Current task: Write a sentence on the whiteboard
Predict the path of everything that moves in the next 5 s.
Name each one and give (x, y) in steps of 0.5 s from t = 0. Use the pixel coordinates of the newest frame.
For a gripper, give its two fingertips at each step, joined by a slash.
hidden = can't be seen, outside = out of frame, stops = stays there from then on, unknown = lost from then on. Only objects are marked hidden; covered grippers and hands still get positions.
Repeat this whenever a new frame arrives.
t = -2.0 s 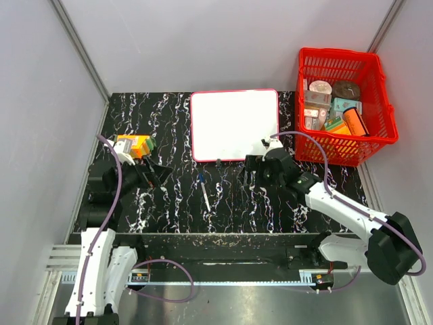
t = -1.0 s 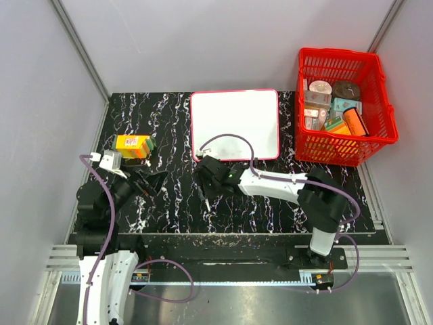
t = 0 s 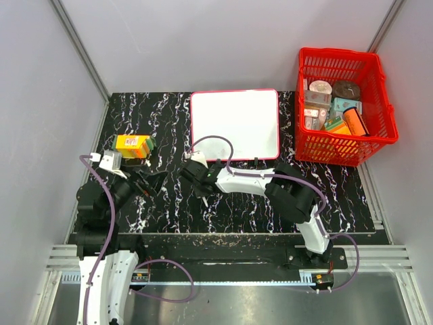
white marker with blue cap: (202, 188) (215, 174) (239, 163) (246, 160) (249, 158) (228, 152) (217, 161) (215, 167) (224, 170) (227, 171) (228, 172)
robot's left gripper: (148, 165)/(167, 170) (154, 164)/(171, 170) (212, 175)/(223, 185) (245, 174)/(251, 182) (253, 178)/(253, 178) (225, 169)/(226, 169) (204, 181)/(204, 182) (212, 190)/(213, 191) (218, 192)/(218, 193) (221, 194)/(221, 195) (222, 195)/(222, 195)
robot's right gripper: (203, 191)/(203, 191) (216, 180)/(216, 180) (241, 167)/(241, 167) (246, 165)/(246, 165) (251, 165)/(251, 165) (236, 167)/(253, 164) (231, 159)/(238, 152) (233, 173)/(230, 161) (230, 181)/(228, 169) (219, 183)/(218, 176) (217, 181)/(217, 179)

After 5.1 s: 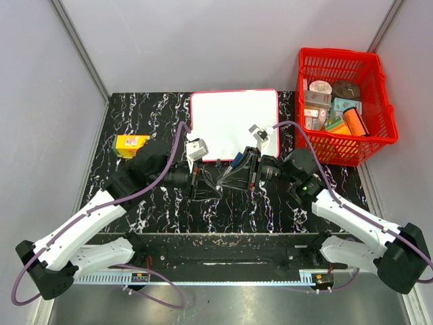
white marker with blue cap: (229, 172) (229, 173) (233, 172) (249, 168) (256, 169) (258, 170) (260, 172) stops
red-framed whiteboard: (235, 125) (235, 125) (235, 125) (235, 125) (235, 125) (235, 125) (235, 126) (235, 127) (234, 135) (238, 150) (241, 158)
robot's left gripper: (222, 194)/(222, 195) (223, 196)/(223, 197) (220, 184)/(225, 201) (196, 166)/(209, 169) (186, 140)/(200, 136) (194, 124)/(203, 120) (202, 127)/(203, 126) (203, 132)/(203, 132) (202, 144)/(202, 144) (205, 156)/(205, 156) (207, 164)/(207, 164)
robot's right gripper: (217, 181)/(217, 179) (217, 180)/(217, 180) (221, 178)/(221, 178) (244, 167)/(244, 167) (248, 168)/(248, 168) (251, 169)/(251, 169) (254, 172)/(254, 172) stops

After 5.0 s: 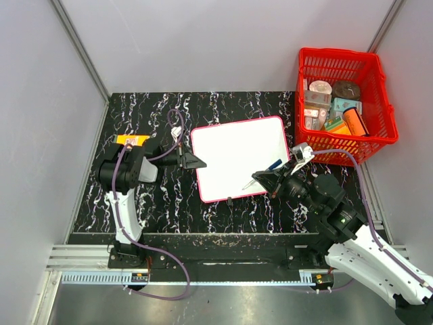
white marker with blue cap: (262, 175) (263, 175) (264, 175) (262, 175) (259, 175) (258, 173) (257, 171) (254, 163) (252, 155) (251, 146) (253, 146)
robot's left gripper: (207, 165)/(207, 165) (208, 162)/(211, 164) (199, 161)/(208, 166) (180, 151)/(195, 156) (173, 148)/(191, 150) (174, 146)/(191, 145) (173, 151)/(191, 149) (174, 145)/(192, 145) (179, 132)/(196, 133) (181, 132)/(198, 134) (184, 144)/(199, 146)
robot's right gripper: (255, 173)/(255, 173) (256, 173)/(256, 173) (256, 173)/(256, 173) (255, 173)/(255, 173) (252, 174)/(252, 174) (252, 172)/(252, 172) (251, 170)/(251, 170) (248, 162)/(248, 162) (245, 152)/(245, 152) (244, 143)/(244, 143) (247, 144)/(247, 144)

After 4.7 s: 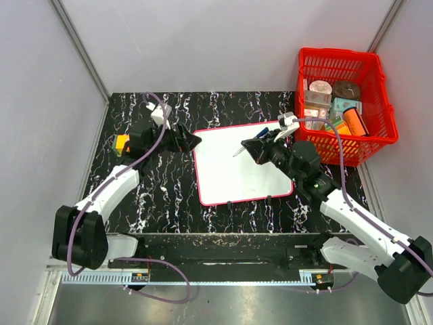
white marker with blue cap: (250, 142) (254, 148) (251, 149) (244, 146) (236, 142) (229, 138) (229, 134) (229, 136) (231, 141) (232, 143) (231, 138)
robot's left gripper: (184, 135)/(200, 138) (183, 145)/(198, 148) (187, 144)/(199, 147) (198, 148)/(204, 149) (203, 151)/(203, 151) stops
robot's right gripper: (245, 141)/(245, 141) (249, 147)/(249, 147) (246, 148)/(246, 148) (239, 144)/(239, 144) (227, 143)/(227, 143) (224, 136)/(224, 136) (225, 130)/(225, 130) (225, 132)/(225, 132) (227, 139)/(227, 139) (228, 140)/(228, 140) (227, 136)/(227, 136)

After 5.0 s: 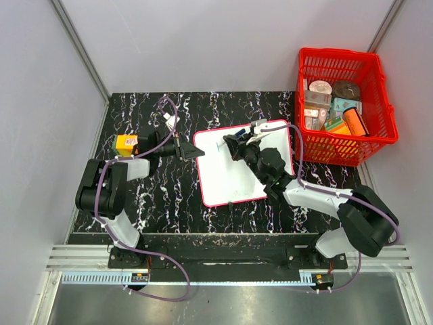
white marker with blue cap: (231, 138) (232, 138) (232, 138) (233, 138) (235, 136) (235, 133) (234, 133) (236, 137) (239, 143) (243, 140) (241, 139)
robot's right gripper: (227, 136)/(227, 136) (226, 137)/(226, 137) (228, 136)/(228, 136) (230, 135)/(230, 135) (233, 131)/(233, 131) (232, 129)/(232, 129) (231, 130)/(231, 130) (233, 134)/(233, 134) (236, 140)/(236, 140) (240, 137)/(240, 137) (238, 136)/(238, 136)

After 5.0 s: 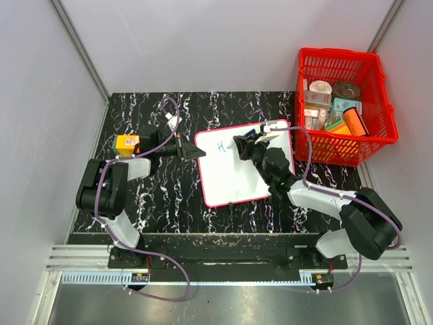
robot's right gripper: (238, 136)/(238, 136) (237, 136)/(237, 136) (238, 138)/(238, 138) (240, 138)/(240, 138) (238, 134)/(238, 134) (239, 139)/(239, 139) (246, 132)/(246, 132) (245, 132)/(245, 132) (244, 132)/(244, 132) (245, 136)/(245, 136) (248, 145)/(248, 145)

